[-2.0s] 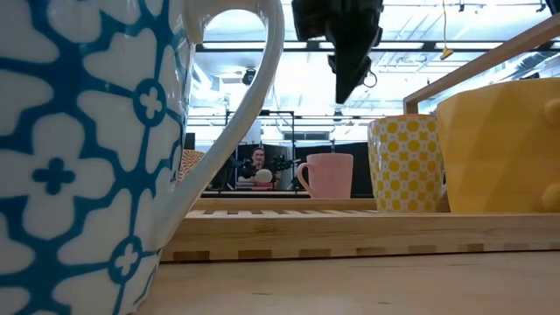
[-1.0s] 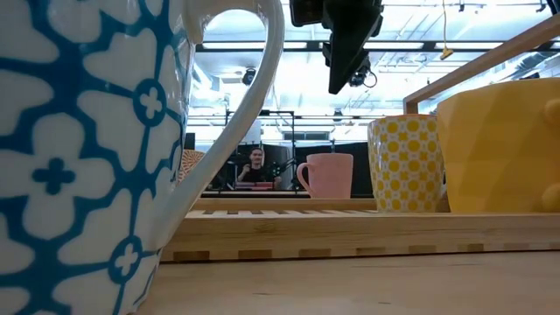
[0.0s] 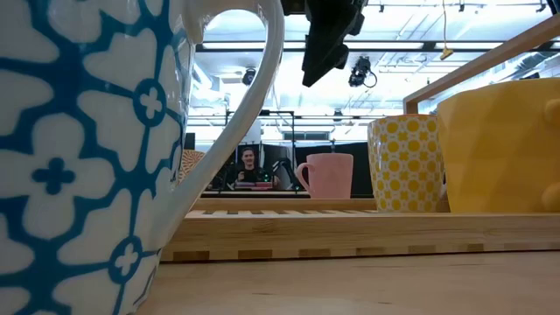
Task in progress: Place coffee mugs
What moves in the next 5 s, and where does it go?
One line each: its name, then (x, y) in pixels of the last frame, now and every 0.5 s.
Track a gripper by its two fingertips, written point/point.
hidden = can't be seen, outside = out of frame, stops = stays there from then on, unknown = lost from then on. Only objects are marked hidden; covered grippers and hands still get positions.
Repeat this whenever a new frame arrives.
gray and white diamond-patterned mug: hidden hidden hidden hidden hidden hidden hidden hidden (187, 101) (204, 97) (226, 120)
robot's left gripper: (136, 77)/(133, 62) (101, 97)/(92, 86) (71, 126)/(60, 120) (59, 144)/(47, 141) (56, 145)/(52, 144) (58, 140)/(57, 140) (89, 110)/(89, 110) (130, 98)/(131, 98) (175, 84)/(176, 84) (189, 82)/(189, 82) (206, 114)/(207, 114)
robot's right gripper: (308, 71)/(308, 84) (305, 70)/(305, 83) (305, 70)/(305, 83) (305, 70)/(305, 83) (305, 70)/(305, 83) (305, 70)/(305, 83) (304, 71)/(303, 83) (259, 72)/(266, 79) (226, 36)/(235, 45) (223, 26)/(232, 36) (244, 65)/(254, 72)

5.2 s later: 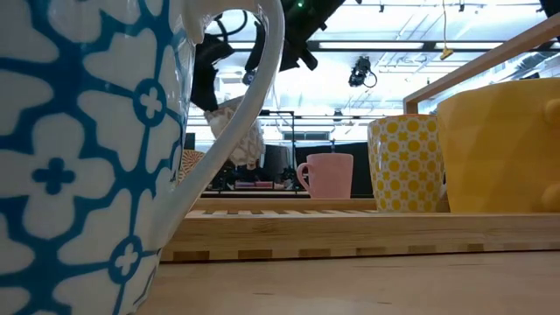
gray and white diamond-patterned mug: (236, 130) (252, 121) (239, 128) (219, 147) (209, 168) (213, 170) (213, 170) (213, 170) (213, 170) (213, 170) (219, 168)
robot's left gripper: (218, 116)/(219, 116) (234, 106)/(234, 106) (229, 110)/(229, 110) (198, 125)/(198, 125) (195, 151)/(196, 150) (200, 151)/(205, 149) (199, 149)/(206, 146) (193, 106)/(199, 100) (177, 68)/(181, 59) stops
robot's right gripper: (249, 71)/(259, 77) (253, 76)/(263, 82) (263, 86)/(273, 91) (267, 90)/(277, 95) (267, 89)/(276, 95) (267, 89)/(276, 95) (264, 87)/(273, 94) (245, 68)/(254, 79) (229, 100)/(238, 109) (223, 144)/(233, 151) (228, 153)/(234, 157)

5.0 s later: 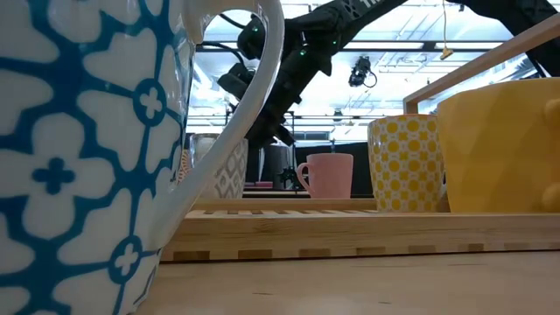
gray and white diamond-patterned mug: (219, 168) (221, 164) (248, 131) (301, 38) (374, 12) (392, 27) (403, 56) (409, 94) (414, 131) (410, 138) (409, 141)
robot's right gripper: (228, 153)/(234, 157) (232, 156)/(234, 158) (256, 121)/(258, 123) (304, 37)/(305, 39) (362, 9)/(362, 12) (367, 15)/(367, 18) (370, 66)/(369, 69) (371, 94)/(370, 95) (375, 116)/(373, 118) stops

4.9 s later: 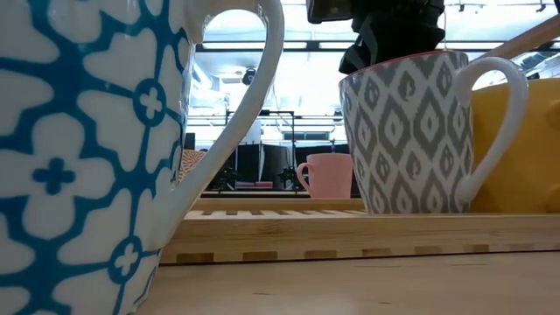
robot's right gripper: (376, 118)/(373, 121) (382, 115)/(370, 124) (376, 112)/(360, 123) (364, 97)/(347, 109) (330, 71)/(316, 83) (297, 94)/(288, 97) (307, 123)/(301, 123) (322, 130)/(319, 132) (346, 133)/(338, 136) (350, 137)/(339, 139) (350, 161)/(338, 160)

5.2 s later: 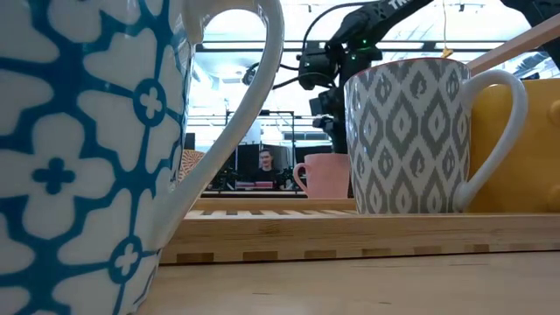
pink mug: (326, 177) (329, 173) (332, 170) (330, 156) (325, 136) (324, 123) (329, 125) (336, 130) (343, 131) (345, 134) (344, 149)
robot's right gripper: (353, 165)/(342, 165) (343, 166)/(342, 166) (342, 164)/(342, 164) (328, 134)/(328, 134) (321, 107)/(322, 108) (323, 86)/(324, 88) (341, 94)/(341, 95) (334, 97)/(335, 99) (338, 94)/(339, 95) (334, 99)/(335, 101) (339, 129)/(340, 130)

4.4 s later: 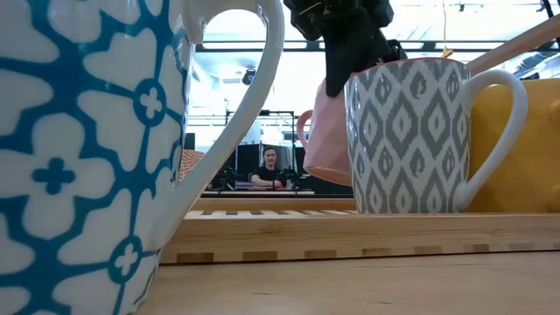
pink mug: (346, 131) (344, 146) (342, 161) stops
robot's left gripper: (178, 65)/(182, 57) (177, 66)/(181, 57) (177, 66)/(181, 57) (177, 66)/(181, 57) (177, 66)/(181, 57) (177, 66)/(181, 57) (177, 66)/(181, 57) (178, 65)/(181, 57) (186, 79)/(190, 73) (188, 128)/(194, 125) (190, 154)/(195, 153)
robot's right gripper: (335, 96)/(337, 97) (339, 128)/(340, 129) (336, 131)/(341, 134) (336, 129)/(342, 134) (329, 126)/(340, 135) (326, 122)/(339, 134) (316, 89)/(327, 103) (308, 91)/(315, 102) (308, 89)/(312, 97) (308, 74)/(313, 81) (308, 77)/(312, 83)

